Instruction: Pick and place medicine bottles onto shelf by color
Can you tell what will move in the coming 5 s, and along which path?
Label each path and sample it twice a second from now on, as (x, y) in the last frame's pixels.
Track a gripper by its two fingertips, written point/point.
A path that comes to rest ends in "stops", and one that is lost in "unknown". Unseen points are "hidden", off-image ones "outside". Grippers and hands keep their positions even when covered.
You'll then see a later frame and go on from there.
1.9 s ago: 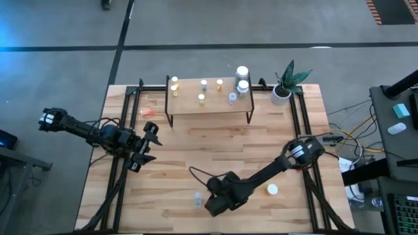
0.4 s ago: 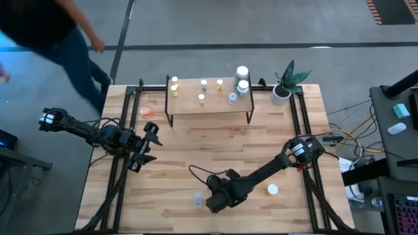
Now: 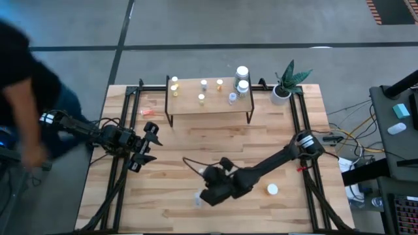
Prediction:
pink pill bottle with white cap: (203, 174) (201, 144) (205, 120) (208, 113) (211, 107) (212, 102) (212, 100) (212, 98) (211, 97) (210, 96) (214, 100)
robot's right gripper: (205, 177)/(207, 174) (199, 149)/(201, 145) (205, 122)/(208, 119) (207, 113)/(210, 110) (209, 109)/(212, 107) (211, 103)/(214, 101) (210, 103)/(216, 100) (210, 103)/(216, 100) (207, 102)/(214, 98) (210, 101)/(213, 99) (208, 106)/(211, 105)

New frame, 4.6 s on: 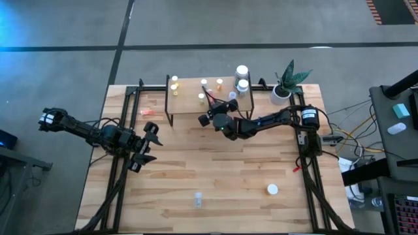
pink pill bottle with white cap: (210, 95) (215, 101) (220, 107) (222, 121) (214, 137) (211, 143) hidden hidden hidden hidden hidden
robot's left gripper: (161, 145)/(156, 157) (161, 145)/(156, 157) (161, 145)/(156, 157) (163, 146)/(158, 158) (163, 146)/(157, 157) (166, 141)/(163, 151) (171, 140)/(169, 151) (174, 143)/(172, 154) (165, 139)/(163, 150) (158, 136)/(155, 147) (158, 136)/(155, 147)
robot's right gripper: (209, 101)/(212, 100) (208, 107)/(211, 105) (212, 110)/(214, 108) (215, 118)/(217, 117) (213, 136)/(216, 134) (212, 143)/(216, 138) (208, 144)/(210, 136) (209, 145)/(209, 137) stops

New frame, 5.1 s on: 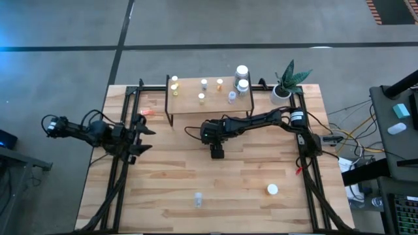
pink pill bottle with white cap: hidden hidden (202, 142) (211, 125) (213, 117) (211, 113) (211, 107) (211, 102) stops
robot's right gripper: (210, 146)/(210, 140) (209, 147)/(209, 144) (198, 148)/(198, 145) (203, 134)/(204, 130) (215, 115)/(217, 112) (210, 113)/(212, 110) (212, 105)/(215, 103) (212, 102)/(217, 99) (213, 102)/(217, 99) (206, 102)/(213, 97) (209, 101)/(213, 99)

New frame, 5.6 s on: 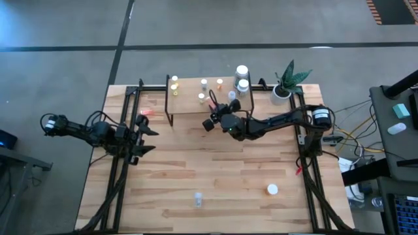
pink pill bottle with white cap: (210, 102) (208, 115) (201, 134) (199, 144) (199, 148) (199, 149) (199, 150) (196, 143) (187, 122) (180, 110) hidden
robot's left gripper: (162, 137)/(159, 148) (168, 138)/(166, 149) (182, 140)/(181, 151) (193, 136)/(191, 151) (198, 143)/(196, 157) (198, 147)/(196, 154) (198, 148)/(196, 153) (194, 144)/(194, 149) (183, 119)/(183, 124) (176, 107)/(176, 112) (173, 98)/(173, 102)
robot's right gripper: (209, 104)/(213, 102) (208, 116)/(211, 113) (202, 137)/(204, 133) (201, 149)/(203, 144) (200, 152)/(202, 147) (200, 152)/(202, 148) (200, 153)/(201, 148) (204, 155)/(207, 144) (212, 158)/(214, 146) stops

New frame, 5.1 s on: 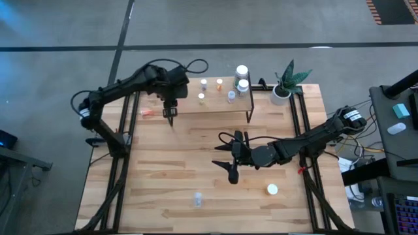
robot's left gripper: (175, 99)/(175, 103) (175, 100)/(175, 104) (175, 97)/(175, 105) (175, 95)/(175, 103) (169, 90)/(169, 99) (160, 92)/(162, 101) (166, 115)/(166, 124) (159, 131)/(157, 141) (164, 133)/(161, 143) (167, 135)/(165, 145) (167, 135)/(165, 145)
robot's right gripper: (212, 161)/(214, 149) (212, 161)/(214, 149) (212, 161)/(214, 150) (212, 162)/(214, 150) (212, 161)/(214, 149) (213, 166)/(215, 154) (226, 166)/(230, 156) (248, 188)/(253, 179) (267, 190)/(274, 180) (264, 192)/(274, 180) (268, 195)/(277, 185)

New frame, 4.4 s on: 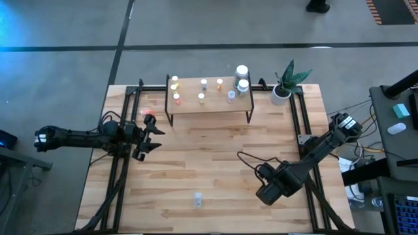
large orange bottle with white cap: hidden hidden hidden hidden hidden hidden (254, 181) (243, 161) (226, 128) (218, 109) (214, 99)
robot's right gripper: (266, 190)/(276, 178) (268, 193)/(278, 183) (270, 196)/(278, 186) (270, 195)/(278, 185) (269, 195)/(278, 185) (271, 193)/(276, 187) (262, 192)/(267, 186) (237, 167)/(241, 161) (224, 134)/(227, 127) (217, 114)/(221, 107) (213, 103)/(217, 96)

